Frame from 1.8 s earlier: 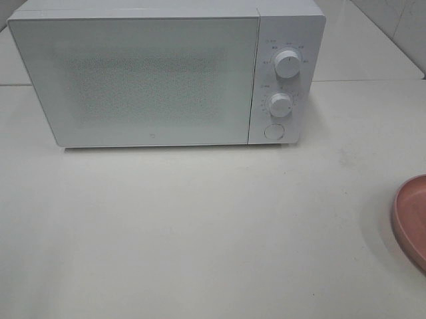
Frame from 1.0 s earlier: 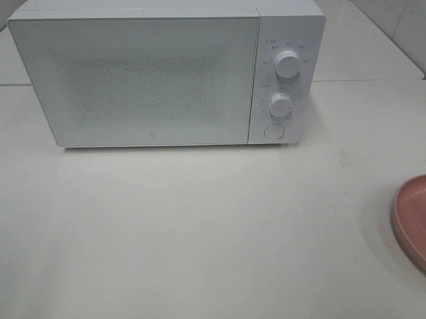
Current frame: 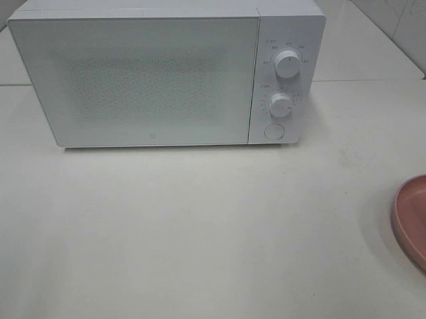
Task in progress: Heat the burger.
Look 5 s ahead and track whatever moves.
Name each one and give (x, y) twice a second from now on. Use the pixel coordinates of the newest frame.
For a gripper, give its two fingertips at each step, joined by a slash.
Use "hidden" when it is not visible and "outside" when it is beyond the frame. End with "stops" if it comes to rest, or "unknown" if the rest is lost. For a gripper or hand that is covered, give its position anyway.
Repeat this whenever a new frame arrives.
black robot gripper: outside outside outside (373, 86)/(379, 84) (319, 121)/(326, 119) (294, 144)/(300, 142) (305, 144)/(311, 140) (317, 143)/(321, 138) (312, 149)/(315, 143) (304, 154)/(306, 149) (296, 160)/(297, 154)

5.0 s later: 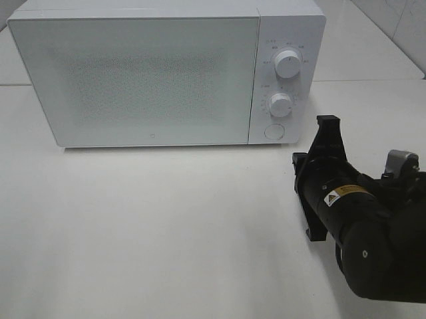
white microwave door: (142, 84) (142, 84) (142, 84) (142, 84) (142, 84) (142, 84) (142, 84) (142, 84) (142, 84) (137, 98) (103, 134)
black robot gripper: (296, 160)/(297, 154) (285, 144)/(286, 138) (278, 142)/(279, 137) (274, 138)/(274, 132) (272, 137)/(273, 132) stops

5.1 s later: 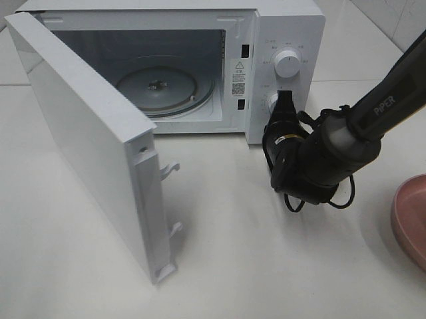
white microwave door: (95, 141) (48, 166) (40, 171) stops
black robot gripper: (272, 134)/(272, 128) (270, 134)/(271, 129) (271, 130)/(272, 125) (274, 138)/(276, 133) (273, 154)/(279, 150) (285, 185)/(297, 183) (326, 207)/(349, 203) (347, 240)/(374, 231) (365, 239)/(390, 228) (372, 234)/(394, 221) (374, 237)/(395, 224)

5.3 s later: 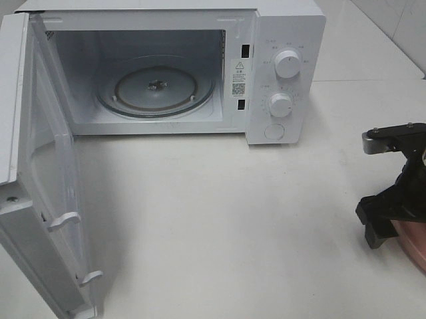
pink plate: (425, 226) (425, 226) (425, 226) (425, 226) (425, 226) (425, 219) hidden hidden (425, 181) (422, 192) (394, 198)
burger: hidden hidden hidden hidden hidden hidden hidden hidden hidden (425, 161) (401, 161)
black robot gripper: (373, 247)/(395, 234) (379, 249)/(400, 237) (385, 252)/(404, 240) (391, 255)/(409, 243) (396, 253)/(409, 244) (407, 254)/(416, 245) (415, 251)/(421, 242) (416, 245)/(422, 236) (409, 224)/(414, 215) (404, 211)/(407, 200) (395, 204)/(398, 193)

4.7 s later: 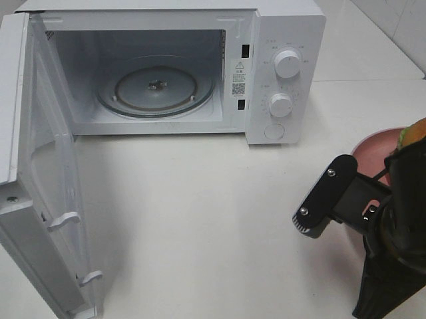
pink plate: (419, 198) (381, 198) (346, 199) (318, 201) (289, 203) (259, 204) (240, 194) (230, 181) (224, 179) (212, 174) (194, 162)
burger: (425, 161) (388, 161) (351, 161) (314, 165) (276, 168) (240, 170) (221, 163) (212, 151) (208, 149) (197, 144) (181, 133)
black robot gripper: (404, 209)/(407, 199) (391, 202)/(393, 191) (372, 197)/(374, 186) (343, 197)/(346, 186) (314, 198)/(317, 186) (282, 196)/(286, 185) (265, 183)/(272, 172) (260, 161)/(267, 151) (260, 152)/(268, 142) (248, 145)/(256, 134) (228, 131)/(235, 121)

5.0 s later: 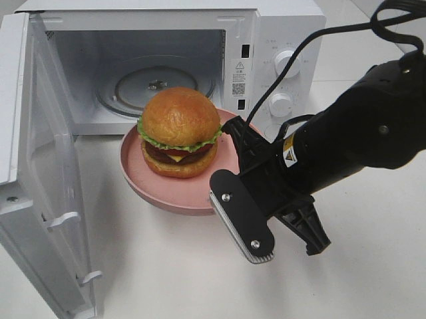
pink plate: (193, 161) (172, 134) (158, 124) (152, 112) (148, 102) (149, 89) (148, 82) (144, 80) (144, 78) (143, 83) (142, 85)
burger: (180, 132) (162, 106) (149, 99) (141, 87) (138, 74) (138, 61) (138, 56) (135, 56) (136, 56) (135, 59) (134, 60)
black robot gripper: (226, 130)/(234, 120) (200, 104)/(207, 94) (182, 95)/(188, 86) (171, 83)/(176, 73) (162, 71)/(166, 62) (158, 61)/(162, 53) (158, 58)/(162, 49) (153, 57)/(157, 49) (153, 57)/(158, 46) (153, 68)/(159, 40) (156, 74)/(163, 30)

